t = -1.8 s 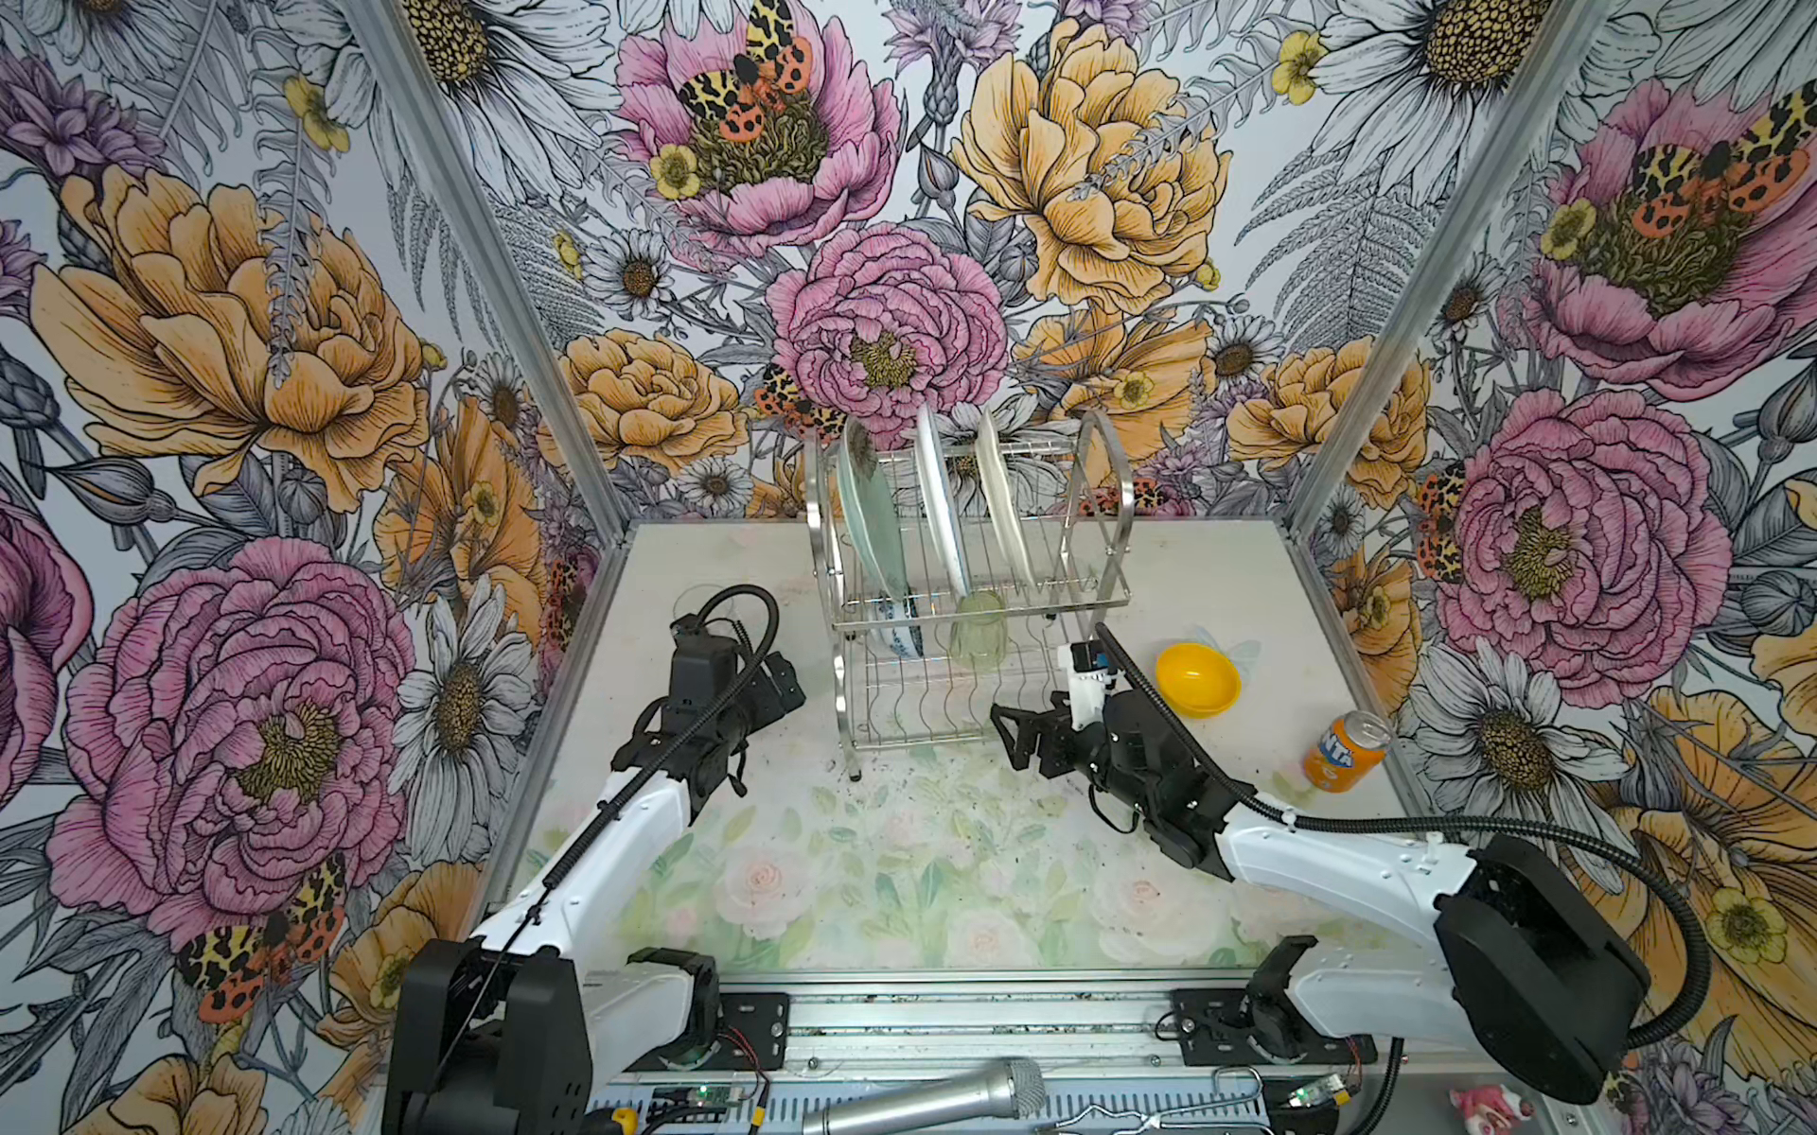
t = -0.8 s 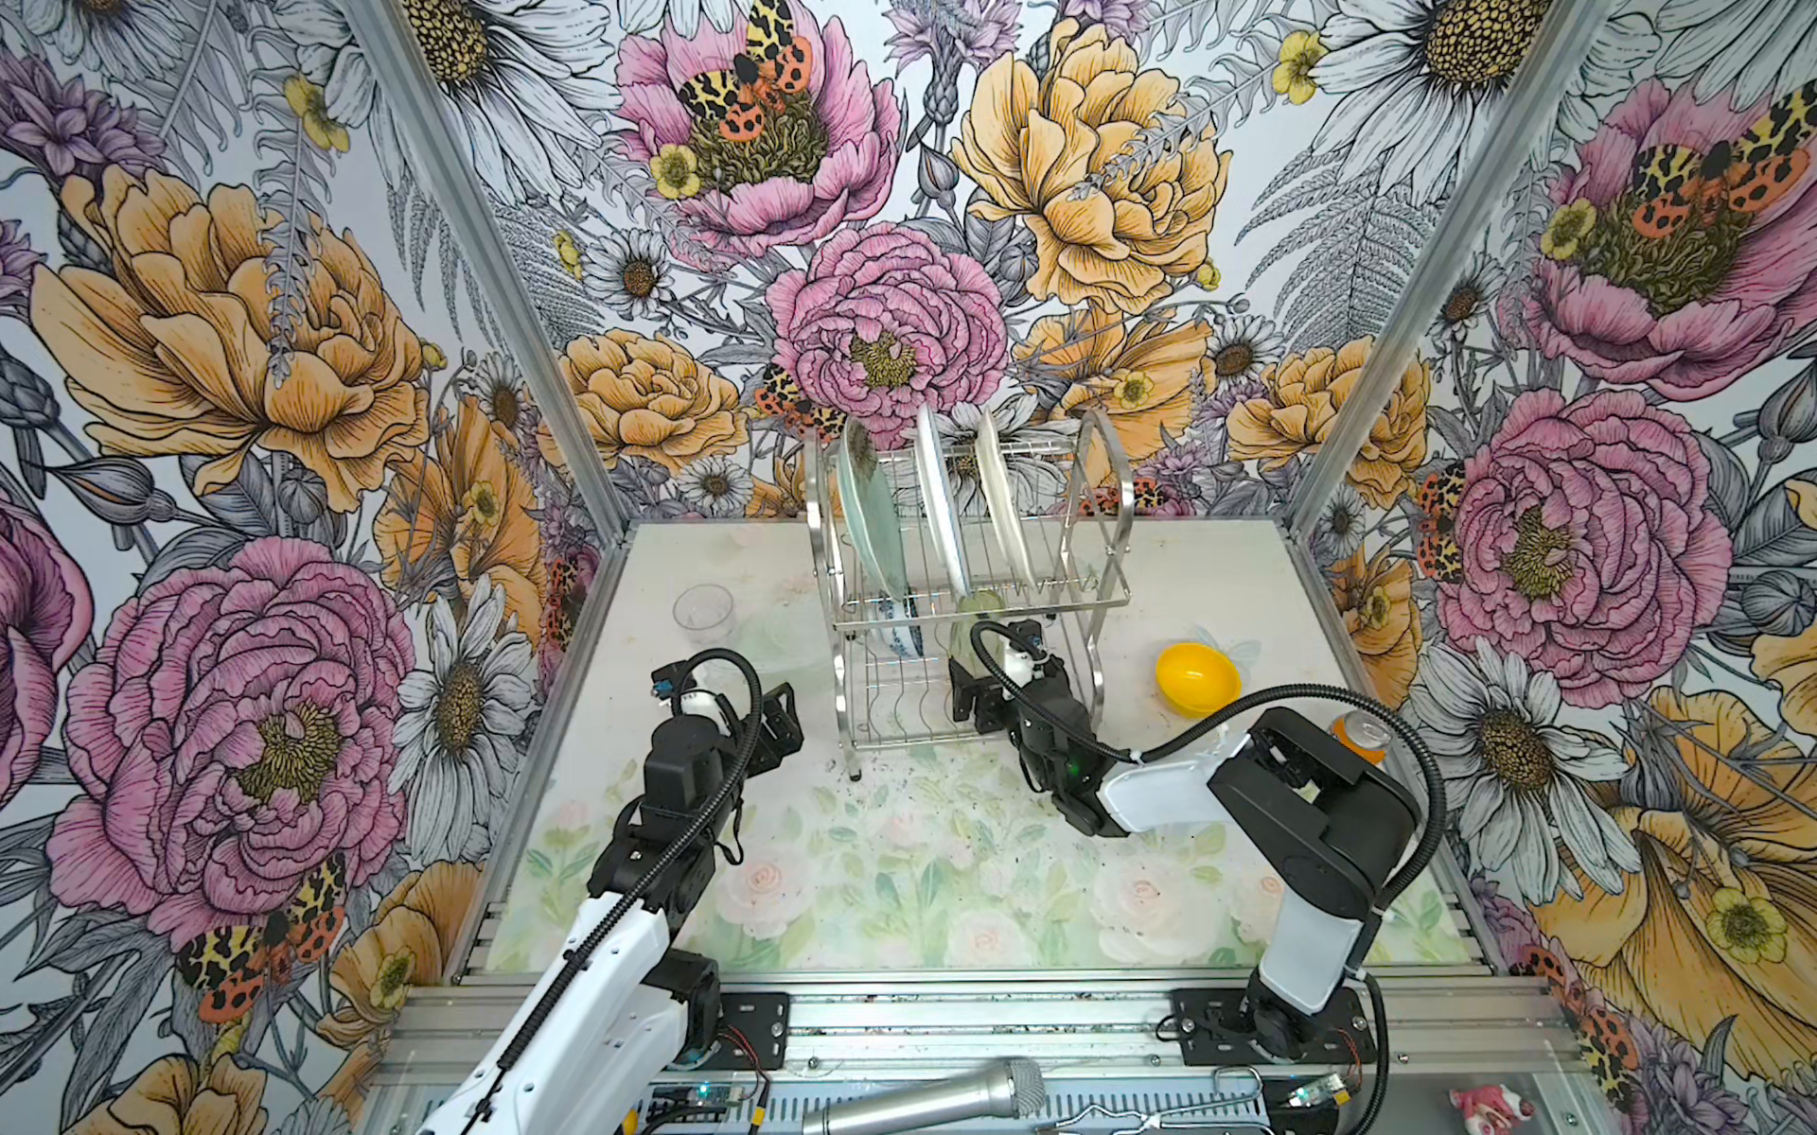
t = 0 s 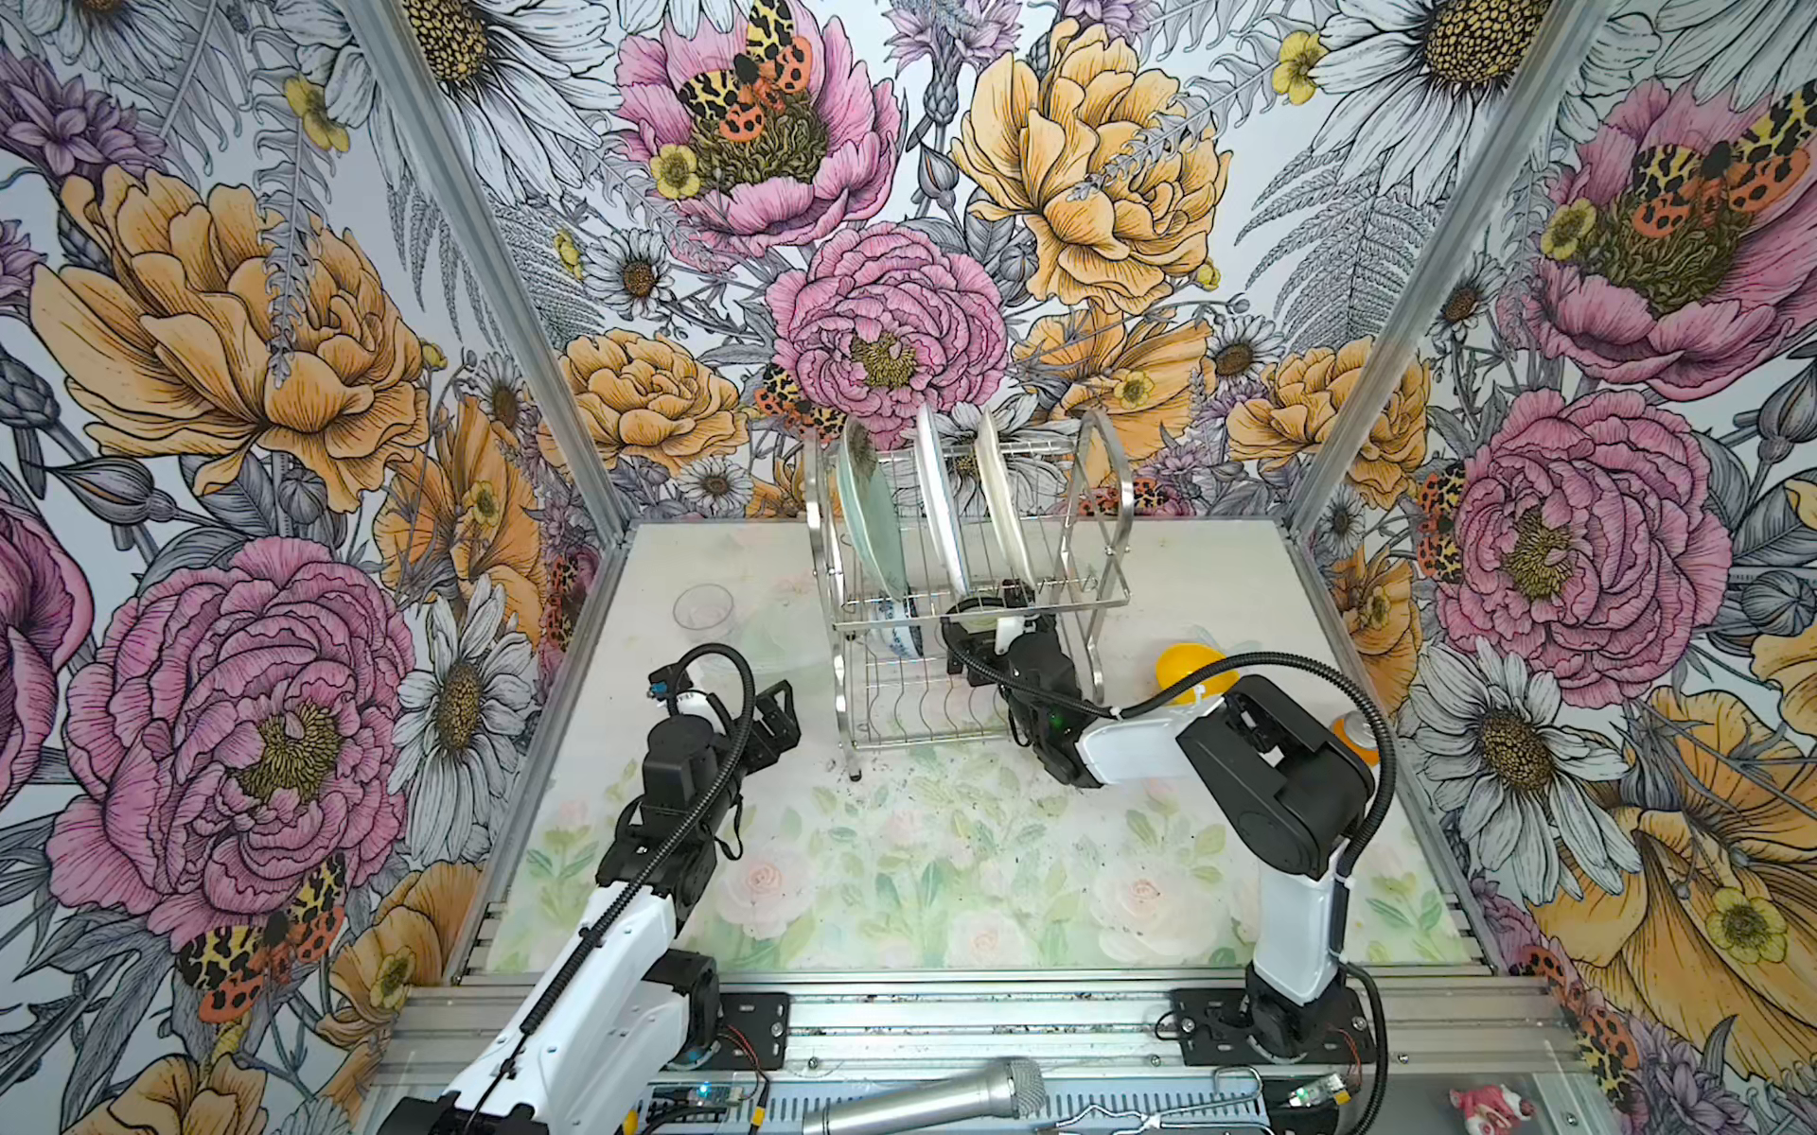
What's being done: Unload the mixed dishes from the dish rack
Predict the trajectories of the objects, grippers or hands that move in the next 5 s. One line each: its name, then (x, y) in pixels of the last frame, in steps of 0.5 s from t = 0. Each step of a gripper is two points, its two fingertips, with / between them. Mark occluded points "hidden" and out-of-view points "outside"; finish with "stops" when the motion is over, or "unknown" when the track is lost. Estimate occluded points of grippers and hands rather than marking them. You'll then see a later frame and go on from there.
green translucent cup: (980, 630) (980, 630) (980, 630) (982, 648) (992, 668) (998, 677) (1011, 685) (1010, 688) (999, 692) stops
robot's left gripper: (727, 713)/(787, 686) (730, 710)/(788, 682) (730, 709)/(787, 682) (729, 712)/(787, 683) (726, 721)/(785, 694) (737, 725)/(794, 700) (789, 736)/(844, 719) (832, 740)/(889, 734) (885, 733)/(933, 736) (919, 723)/(958, 730) (942, 718)/(971, 726)
robot's right gripper: (949, 618)/(1013, 610) (953, 616)/(1003, 608) (952, 616)/(998, 607) (959, 639)/(1005, 628) (971, 666)/(1019, 653) (970, 676)/(1019, 661) (998, 676)/(1046, 668) (1015, 674)/(1054, 673) (1003, 681)/(1034, 681) (996, 685)/(1023, 686) (996, 681)/(1019, 683)

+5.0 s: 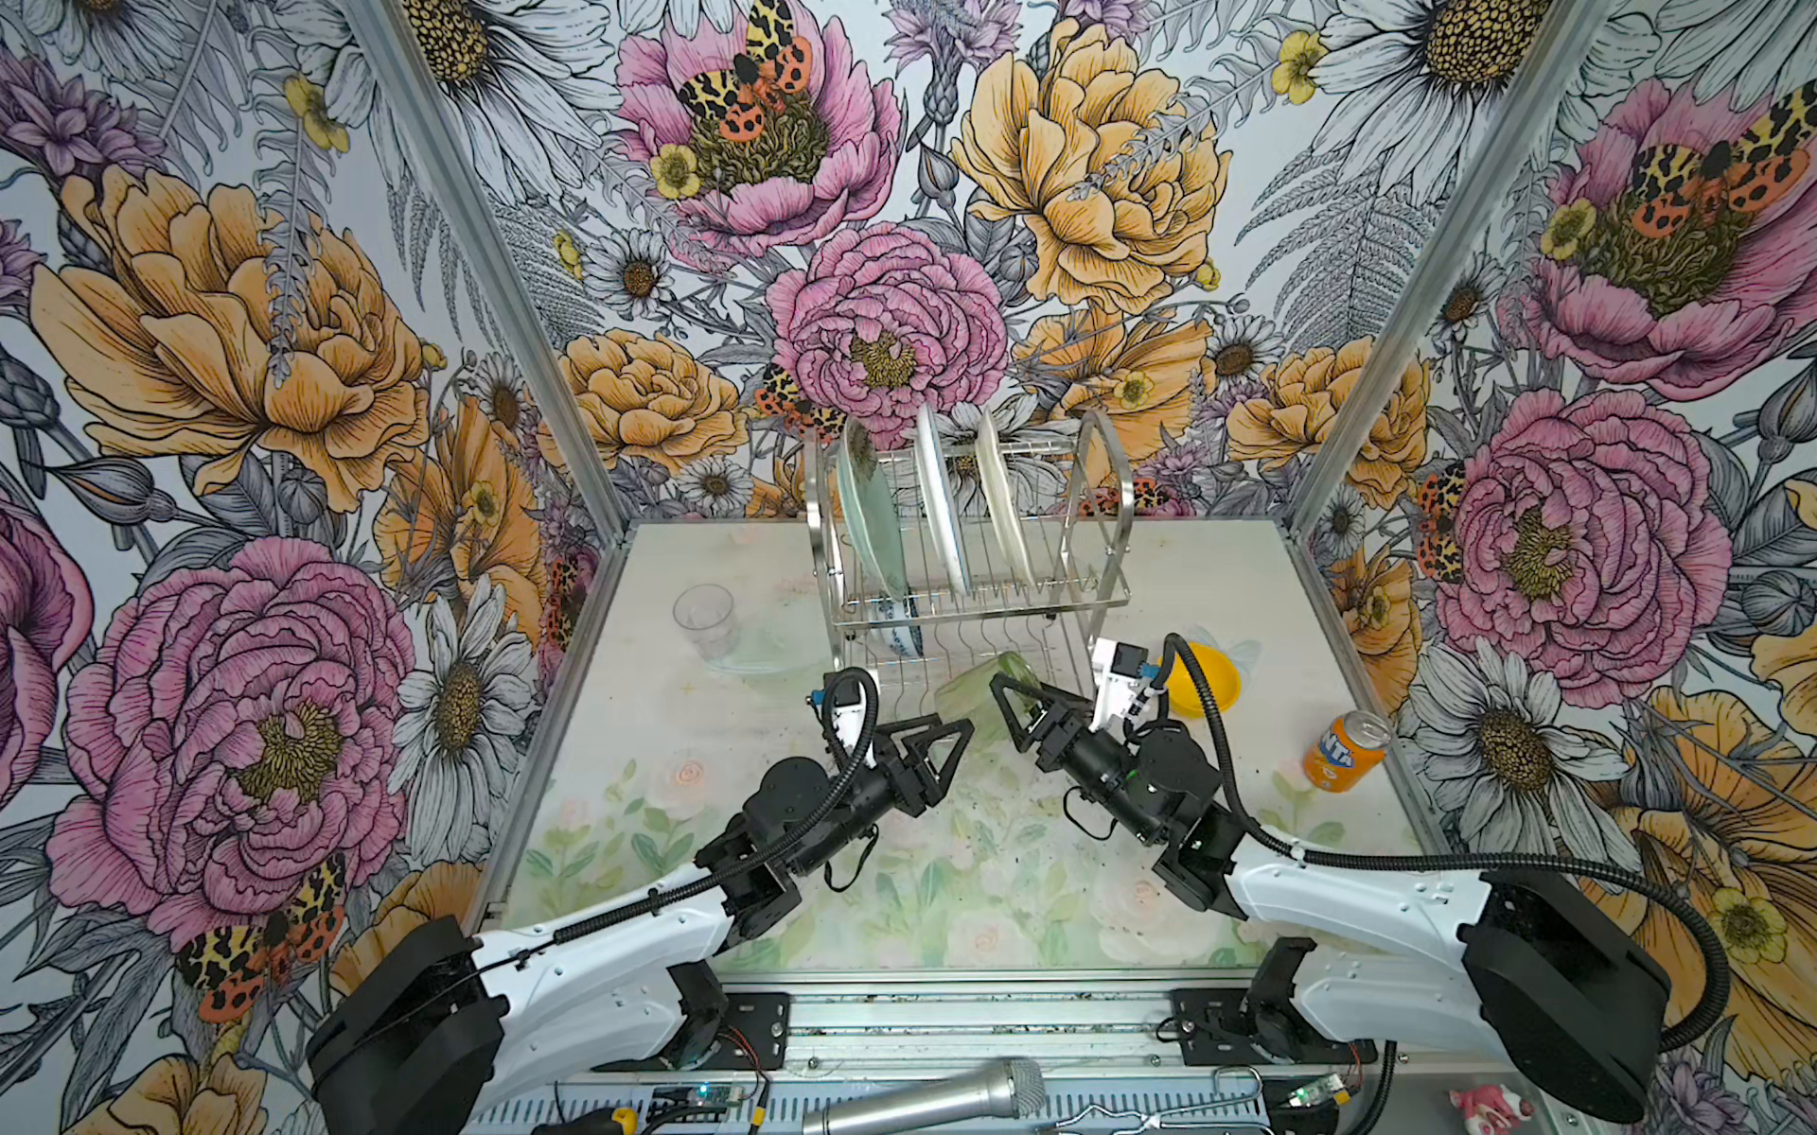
green translucent cup: (985, 692) (978, 685) (973, 692) (971, 698) hidden hidden hidden hidden (764, 616) stops
robot's left gripper: (942, 718)/(971, 726) (975, 712)/(992, 718) (992, 711)/(994, 712) (967, 724)/(970, 725) (866, 748)/(870, 748) (810, 739)/(813, 739) (736, 710)/(740, 708) (765, 648)/(768, 646) (792, 607)/(795, 606) (801, 605)/(805, 603) (789, 587)/(810, 580)
robot's right gripper: (996, 681)/(1019, 683) (995, 675)/(1014, 680) (998, 667)/(1011, 680) (992, 688)/(1027, 697) (1005, 690)/(1057, 689) (1016, 686)/(1071, 685) (1031, 690)/(1085, 684) (1037, 703)/(1091, 695) stops

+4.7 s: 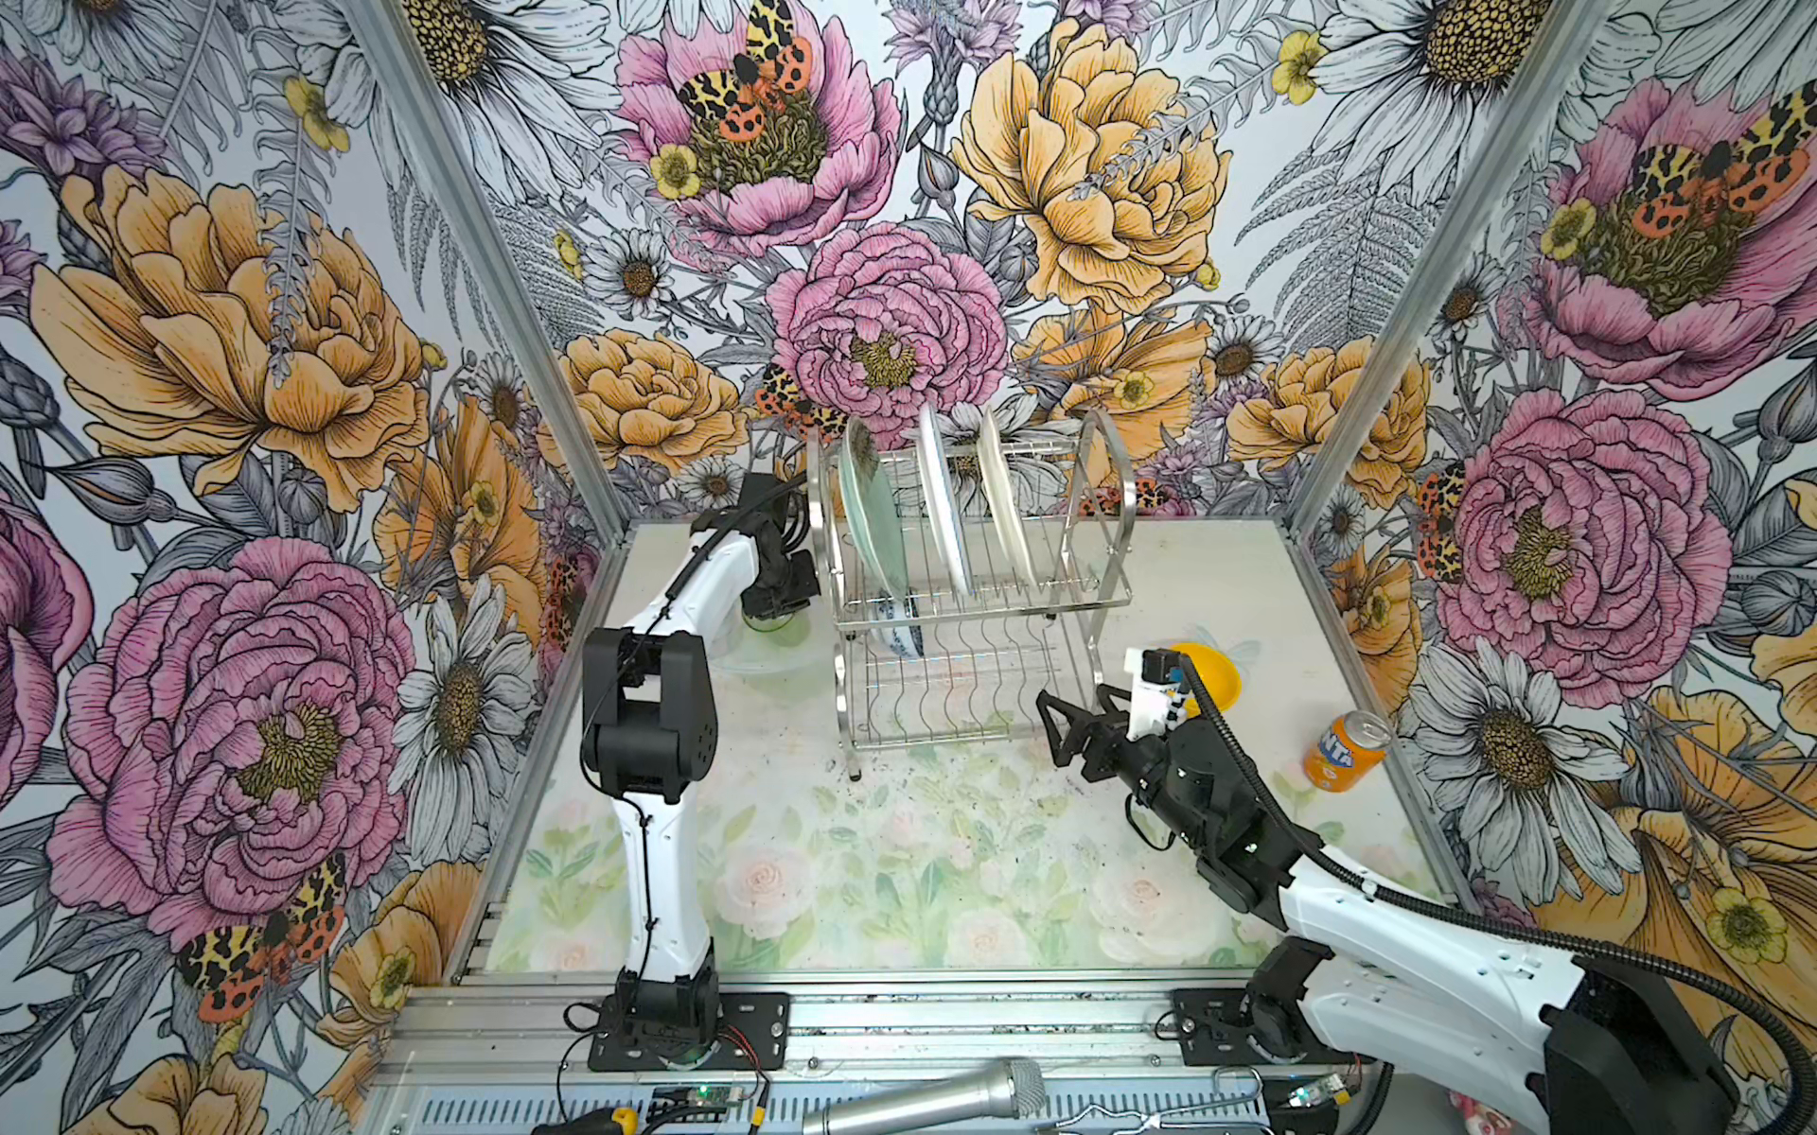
robot's left gripper: (797, 604)/(806, 601) (782, 571)/(811, 562) (753, 582)/(816, 561) (729, 589)/(794, 560) (720, 658)/(777, 617) (718, 677)/(774, 636) (712, 695)/(767, 654) (725, 712)/(776, 670) stops
robot's right gripper: (1041, 697)/(1099, 690) (1048, 695)/(1107, 687) (1027, 703)/(1085, 688) (1013, 701)/(1070, 685) (986, 698)/(1040, 681) (945, 696)/(990, 679) (927, 698)/(966, 680) (909, 680)/(945, 662) (910, 661)/(945, 643) (908, 648)/(938, 633) (897, 643)/(920, 629)

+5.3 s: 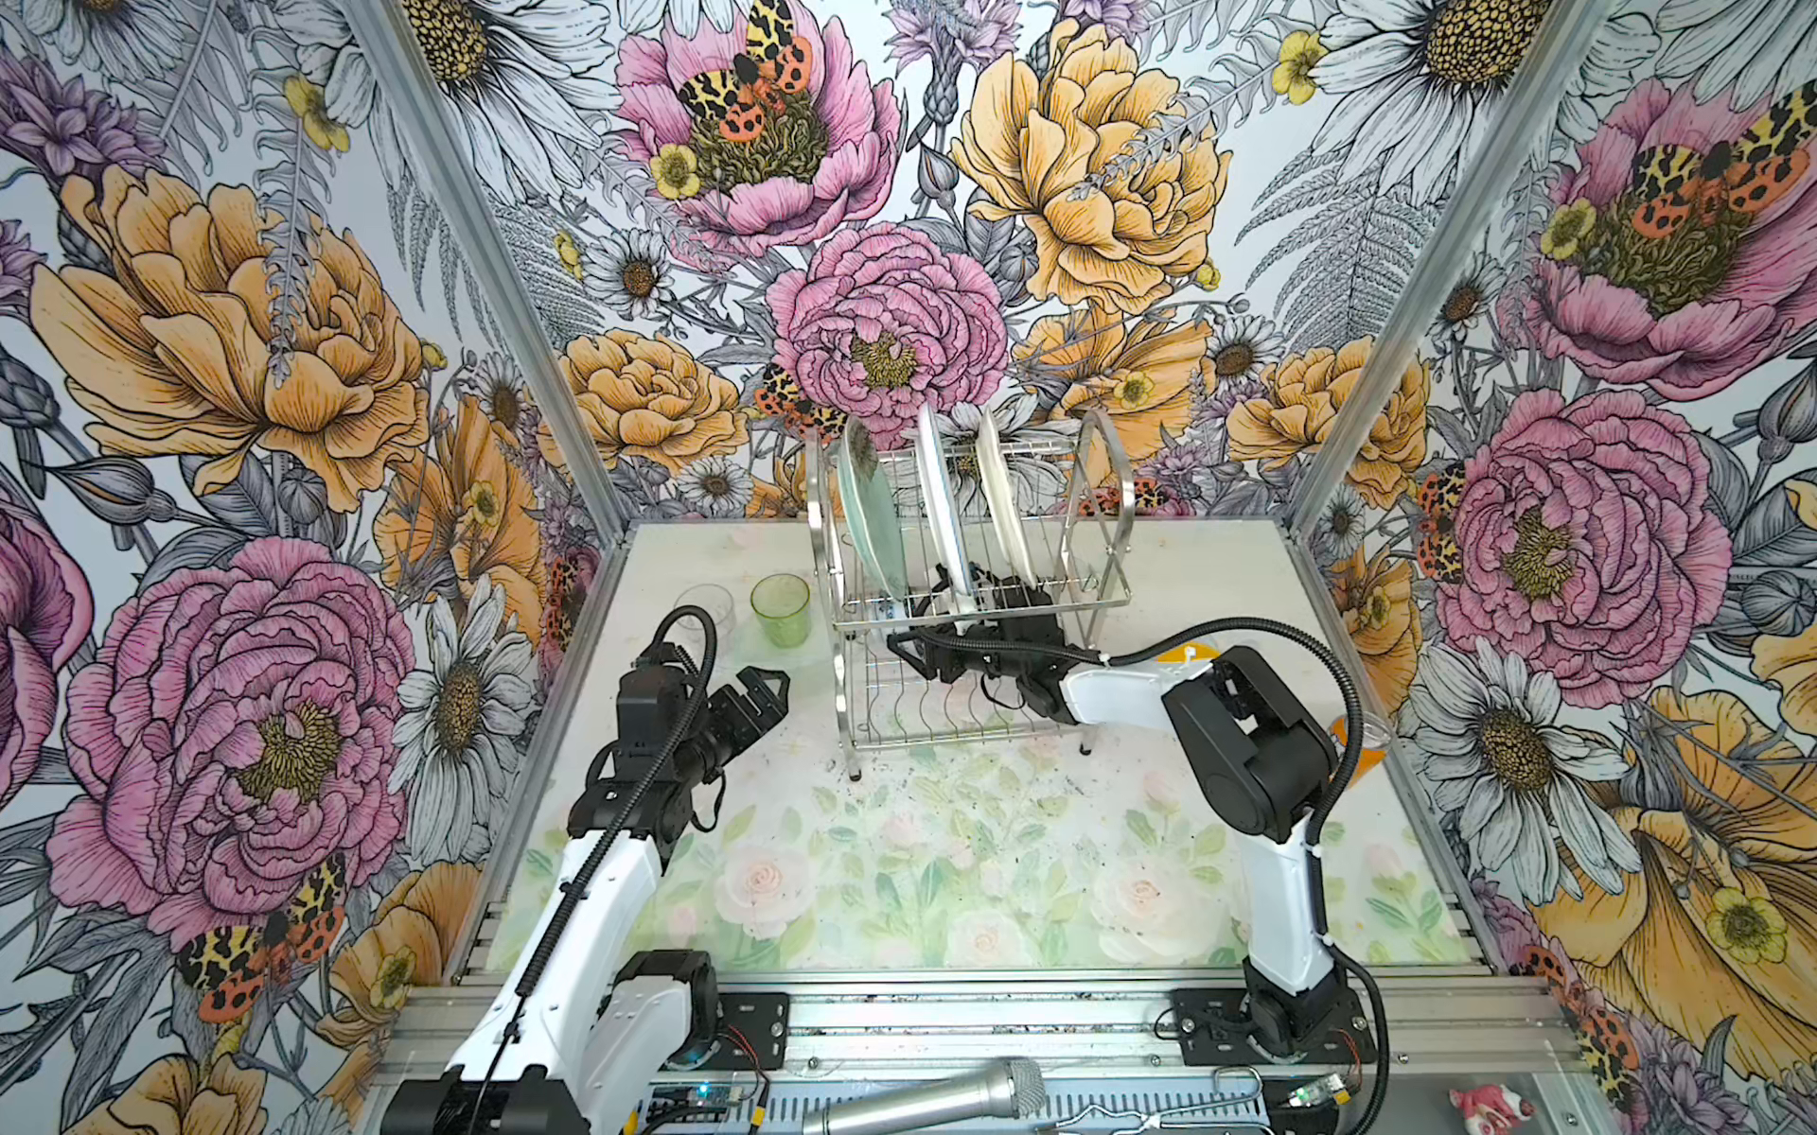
blue and white patterned bowl: (897, 624) (897, 624) (897, 624) (897, 624) (897, 622) (892, 621) (884, 629) (902, 651) (922, 673) (963, 682) (1011, 687)
robot's right gripper: (891, 639)/(912, 626) (888, 634)/(902, 625) (889, 639)/(899, 632) (888, 630)/(892, 628) (884, 629)/(886, 628) (882, 629)/(884, 627) (870, 642)/(872, 640) (889, 674)/(891, 671) (908, 705)/(911, 702) (943, 717)/(946, 714) (989, 724)/(993, 721)

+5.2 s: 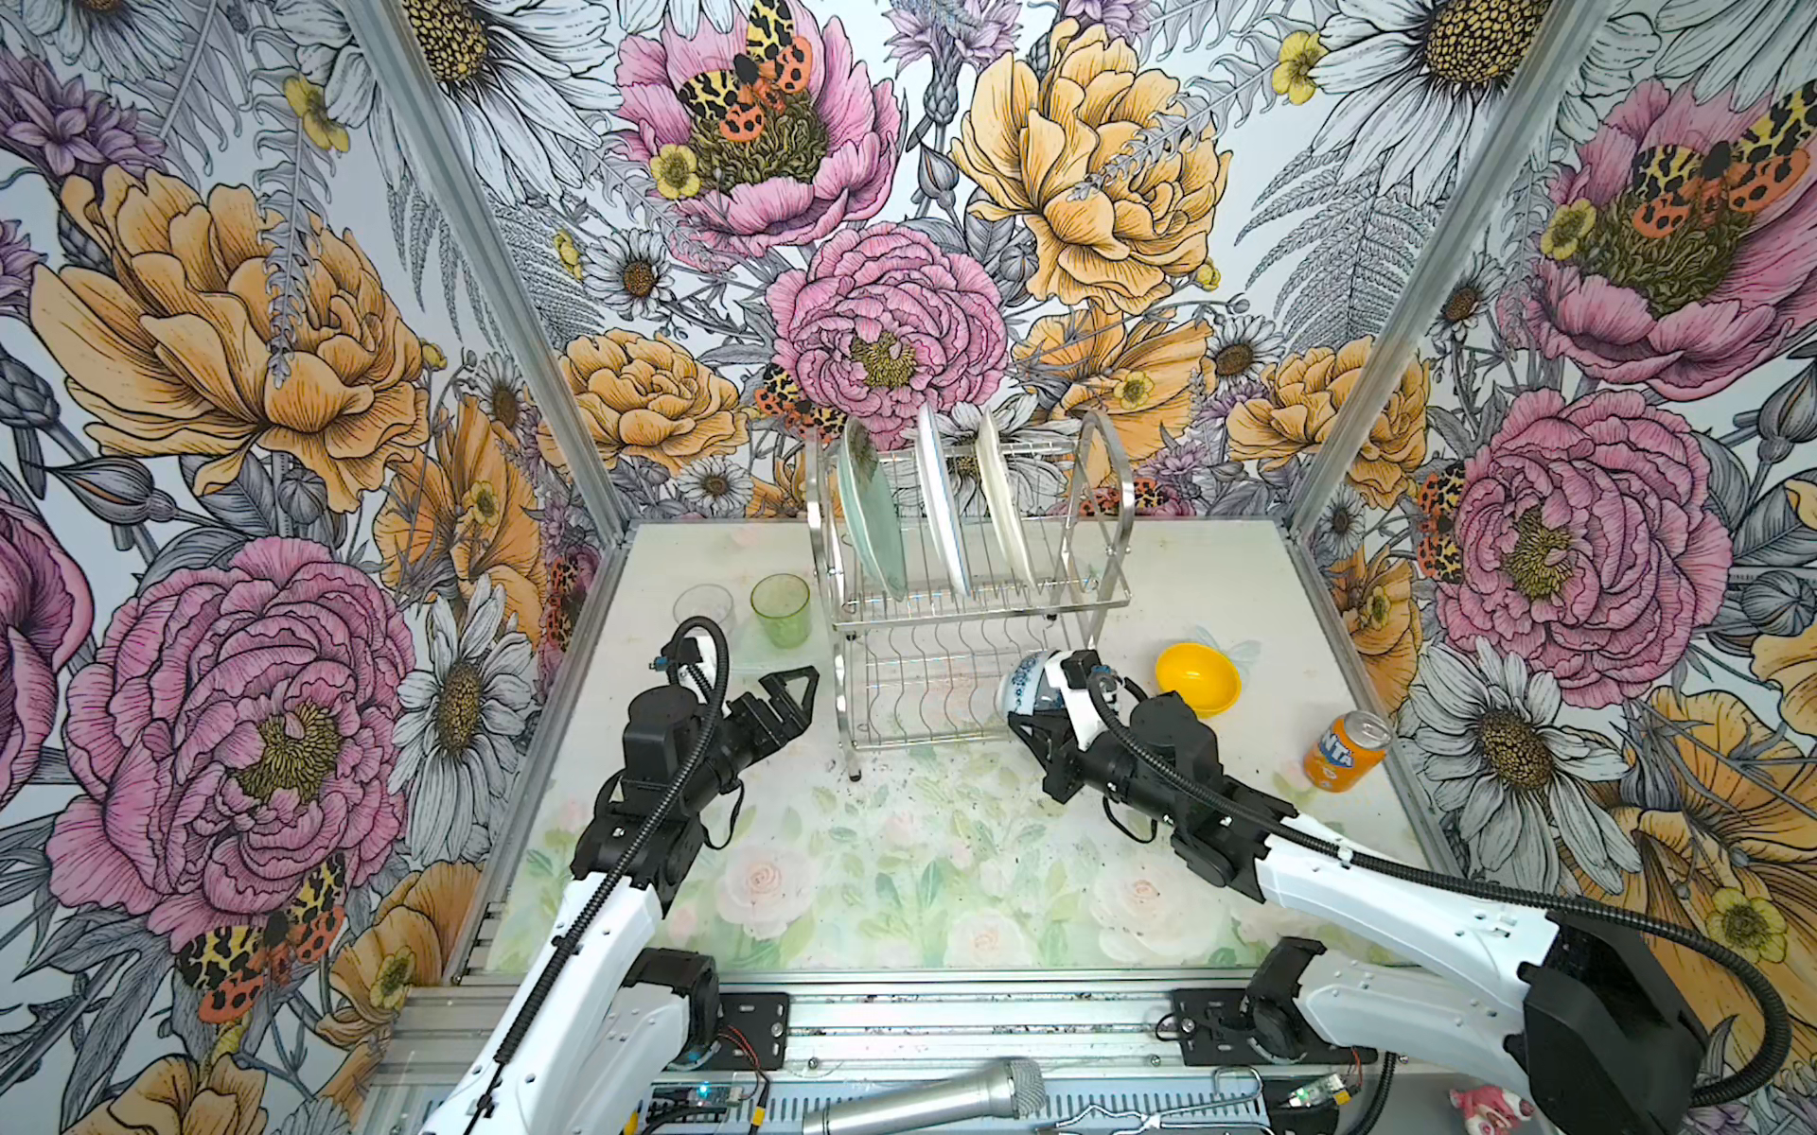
blue and white patterned bowl: (1031, 690) (1090, 695) (1147, 681) (1191, 664) (1208, 667) (1214, 678) (1210, 675) stops
robot's right gripper: (1011, 719)/(1015, 717) (1066, 719)/(1069, 717) (1110, 703)/(1115, 702) (1155, 671)/(1160, 670) (1167, 650)/(1172, 650) (1174, 675)/(1178, 675) (1168, 673)/(1172, 673) (1155, 671)/(1183, 668) (1150, 663)/(1193, 661) (1161, 663)/(1216, 665) (1175, 659)/(1234, 667)

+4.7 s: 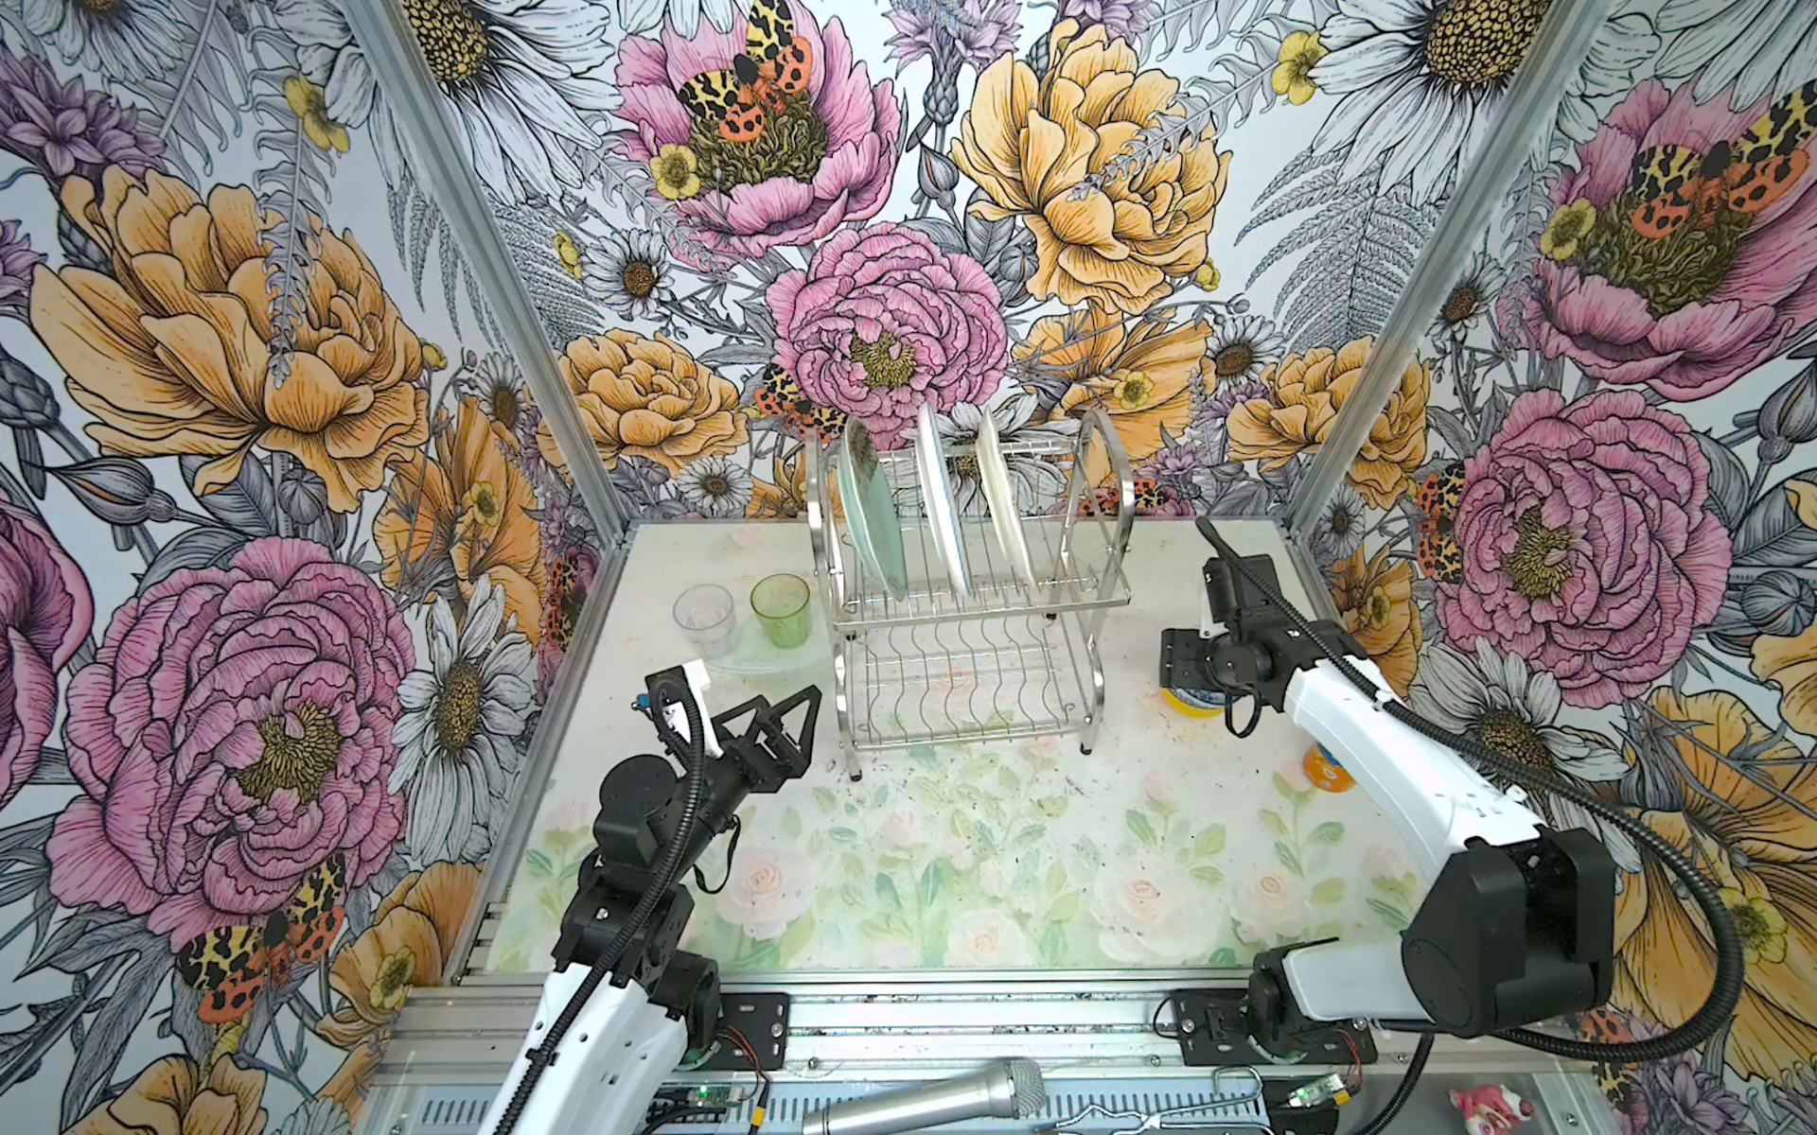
robot's left gripper: (767, 699)/(817, 692) (781, 697)/(832, 699) (801, 689)/(856, 688) (821, 676)/(887, 670) (809, 661)/(878, 655) (793, 636)/(870, 635) (806, 634)/(882, 644) (811, 638)/(886, 651) stops
robot's right gripper: (1166, 661)/(1224, 665) (1172, 664)/(1230, 672) (1165, 670)/(1221, 676) (1144, 689)/(1191, 686) (1133, 674)/(1172, 657) (1084, 632)/(1123, 611) (1018, 609)/(1064, 583) (1008, 595)/(1060, 570) (987, 574)/(1040, 551) (981, 561)/(1029, 542) (990, 548)/(1013, 538)

